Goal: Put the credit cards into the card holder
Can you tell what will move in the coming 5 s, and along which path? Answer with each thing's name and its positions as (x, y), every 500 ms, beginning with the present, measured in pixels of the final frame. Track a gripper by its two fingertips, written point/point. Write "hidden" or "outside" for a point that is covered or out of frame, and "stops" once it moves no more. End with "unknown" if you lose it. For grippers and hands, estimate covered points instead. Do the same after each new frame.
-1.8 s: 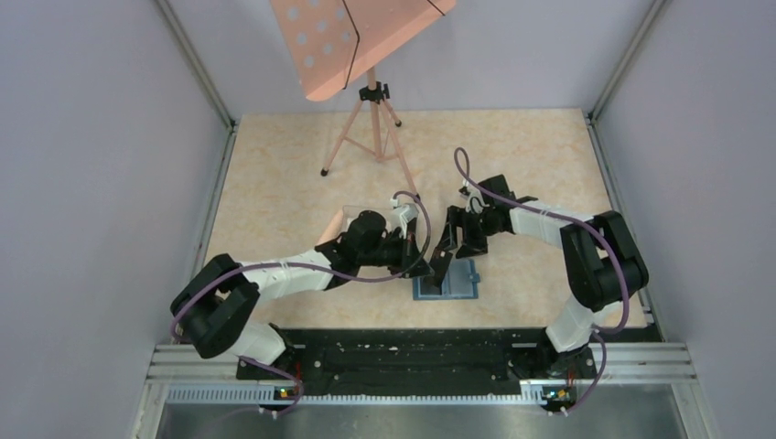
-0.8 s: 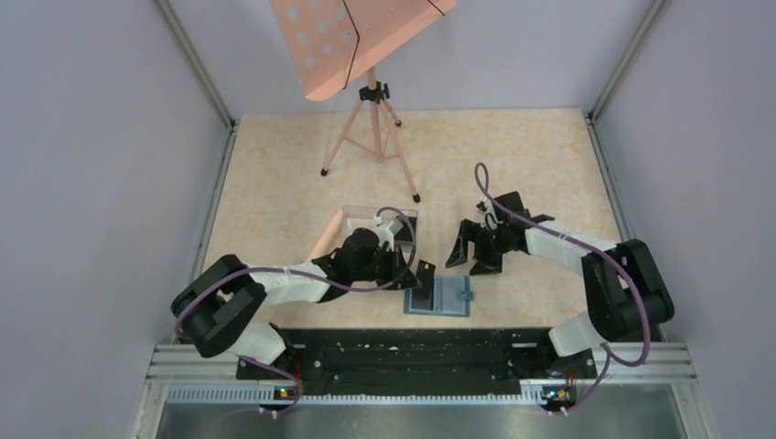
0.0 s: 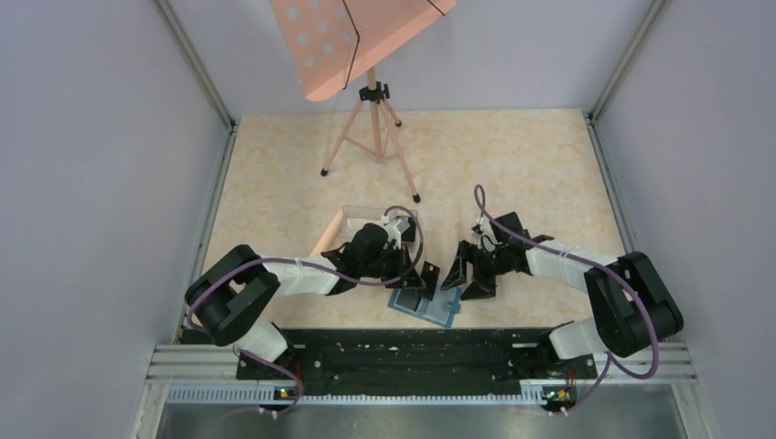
robot's right gripper: (442, 288)/(460, 297) (443, 289)/(461, 297) (445, 289)/(461, 296) (444, 285)/(461, 292) (444, 286)/(461, 292) (447, 286)/(465, 291) (441, 295)/(458, 303) (436, 273)/(453, 283) (450, 272)/(469, 275) (462, 291)/(463, 291) (461, 293)/(461, 293)

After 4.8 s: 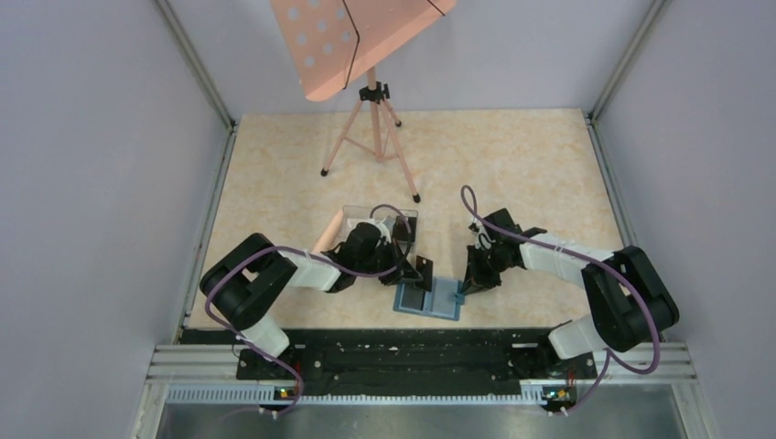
blue card holder: (428, 298) (427, 298) (427, 302) (428, 305) (429, 304) (429, 304) (428, 305) (429, 303) (439, 292) (443, 292) (432, 296)
black credit card: (423, 273) (428, 272) (426, 275) (430, 273) (444, 260) (432, 252) (401, 255) (391, 266) (398, 266) (413, 265) (420, 269)
robot's left gripper: (422, 277)/(422, 277) (426, 277)/(426, 277) (427, 279)/(427, 279) (423, 281)/(423, 281) (447, 258)/(447, 258) (433, 254)/(433, 254) (394, 263)/(394, 263) (389, 271)/(389, 271) (396, 270)/(396, 270) (414, 267)/(414, 267) (420, 275)/(420, 275)
robot's right gripper: (462, 293)/(462, 293) (461, 293)/(461, 293) (457, 292)/(457, 292) (459, 284)/(459, 284) (472, 275)/(472, 275) (451, 280)/(476, 280) (446, 296)/(464, 291) (454, 288)/(454, 288) (465, 266)/(466, 267) (477, 291)/(477, 291) (462, 294)/(463, 294)

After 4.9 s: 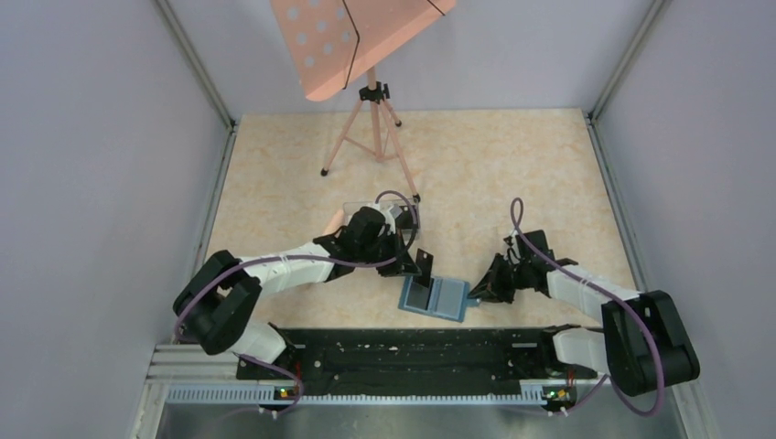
blue card holder: (434, 297) (424, 294) (431, 288) (438, 283) (439, 281) (439, 281) (438, 282) (436, 283) stops
black credit card: (422, 267) (414, 276) (419, 272) (425, 267) (432, 263) (434, 266) (434, 271) (433, 275) stops
robot's left gripper: (420, 272)/(420, 272) (412, 281)/(412, 281) (425, 251)/(425, 251) (426, 263)/(426, 263) (430, 267)/(430, 267) (432, 270)/(432, 270) (435, 276)/(435, 276) (429, 282)/(429, 282) stops
robot's right gripper: (469, 296)/(469, 296) (457, 282)/(457, 283) (473, 257)/(473, 258) (474, 284)/(475, 285) (468, 283)/(471, 289) stops

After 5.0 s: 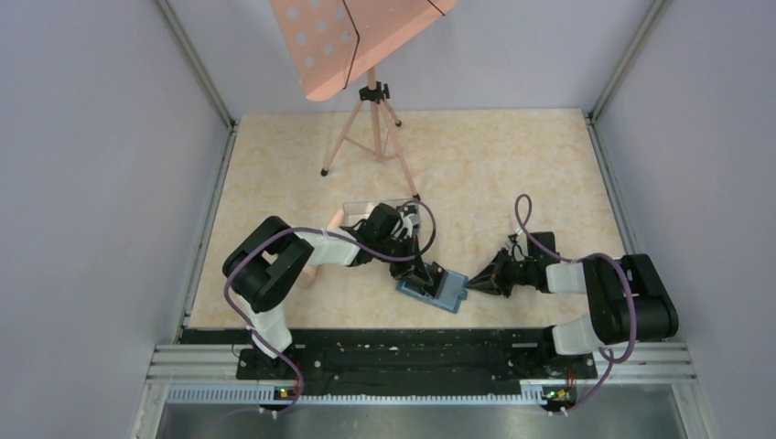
black credit card: (433, 279) (438, 282) (437, 281) (439, 282) (441, 285) (439, 286) (432, 285) (436, 285) (445, 287) (451, 290) (450, 293)
robot's left gripper: (432, 283)/(432, 283) (432, 287)/(437, 286) (427, 281)/(442, 280) (433, 284)/(447, 286) (437, 287)/(451, 291) (426, 279)/(443, 287) (403, 268)/(423, 273) (370, 261)/(389, 258) (395, 259)/(409, 257) (405, 280)/(419, 278) (396, 278)/(411, 276)
robot's right gripper: (466, 285)/(466, 285) (466, 285)/(466, 285) (466, 285)/(466, 285) (465, 284)/(465, 284) (464, 283)/(464, 283) (464, 282)/(464, 283) (468, 275)/(470, 277) (455, 277)/(463, 281) (453, 275)/(461, 279) stops

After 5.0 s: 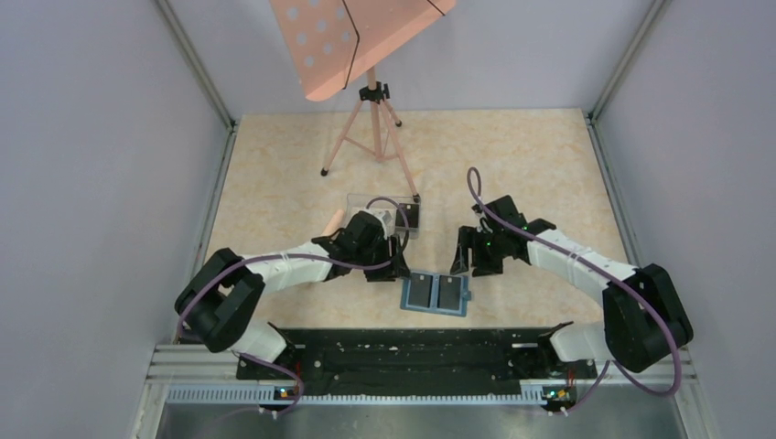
robot's left gripper: (395, 278)/(411, 276) (393, 276)/(407, 272) (411, 283)/(420, 280) (411, 286)/(422, 285) (417, 285)/(428, 285) (416, 286)/(427, 287) (418, 285)/(425, 286) (411, 281)/(424, 283) (407, 284)/(421, 285) (413, 288)/(416, 288) (415, 289)/(415, 289)
robot's right gripper: (452, 272)/(472, 274) (434, 280)/(452, 280) (430, 287)/(441, 288) (432, 291)/(440, 291) (433, 291)/(440, 292) (433, 291)/(439, 292) (432, 291)/(439, 292) (431, 287)/(443, 287) (451, 282)/(469, 284) (461, 295)/(471, 296) (459, 295)/(468, 296)

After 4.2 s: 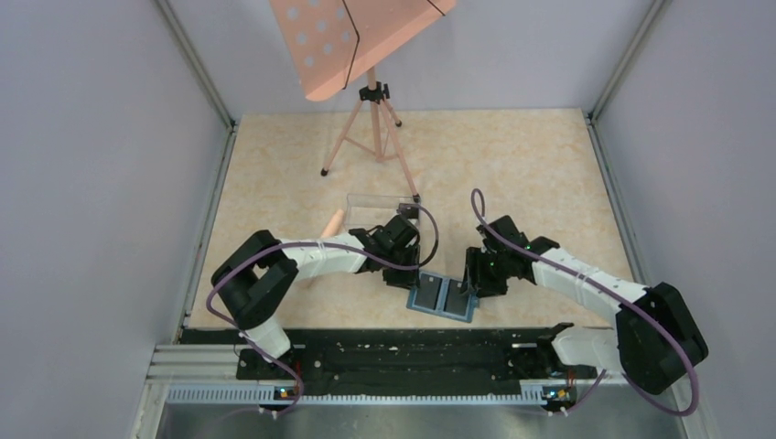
robot's right gripper: (461, 293)/(476, 295) (458, 294)/(468, 295) (465, 297)/(475, 298) (467, 301)/(477, 303) (465, 289)/(477, 291) (465, 292)/(477, 294) (469, 293)/(471, 294) (463, 283)/(464, 283) (457, 280)/(466, 281) (447, 282)/(467, 282) (431, 279)/(450, 279)

